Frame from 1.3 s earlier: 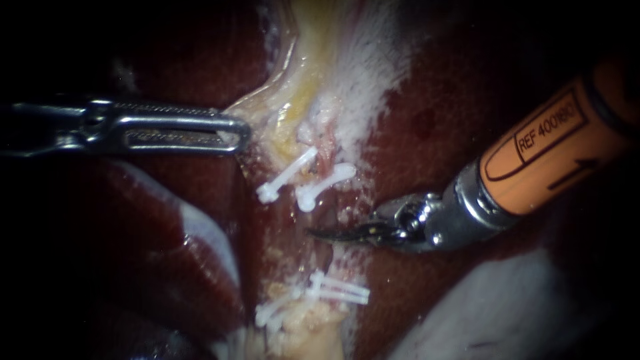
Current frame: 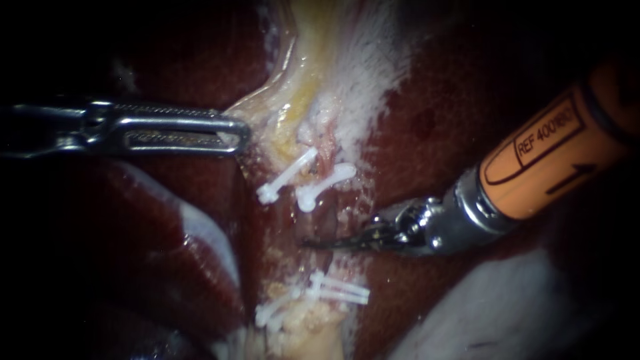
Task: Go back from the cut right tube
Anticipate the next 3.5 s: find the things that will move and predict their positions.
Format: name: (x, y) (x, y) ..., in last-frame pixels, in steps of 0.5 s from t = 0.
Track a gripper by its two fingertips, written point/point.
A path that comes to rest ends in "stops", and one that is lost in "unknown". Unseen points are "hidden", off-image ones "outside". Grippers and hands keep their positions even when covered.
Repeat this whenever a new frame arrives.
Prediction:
yellowish tube with white clip: (286, 128) (284, 128) (283, 128) (282, 127) (284, 127) (290, 131) (298, 135) (305, 139)
left gripper: (248, 129)/(248, 139) (245, 129)/(245, 139) (243, 129)/(243, 139) (241, 128)/(241, 138) (243, 128)/(243, 138) (253, 136)/(253, 146) (266, 149)/(266, 158) (279, 161)/(279, 170)
right scissor gripper: (301, 242)/(302, 244) (334, 231)/(332, 252) (367, 218)/(365, 256) (383, 205)/(391, 253) (390, 199)/(401, 250) stops

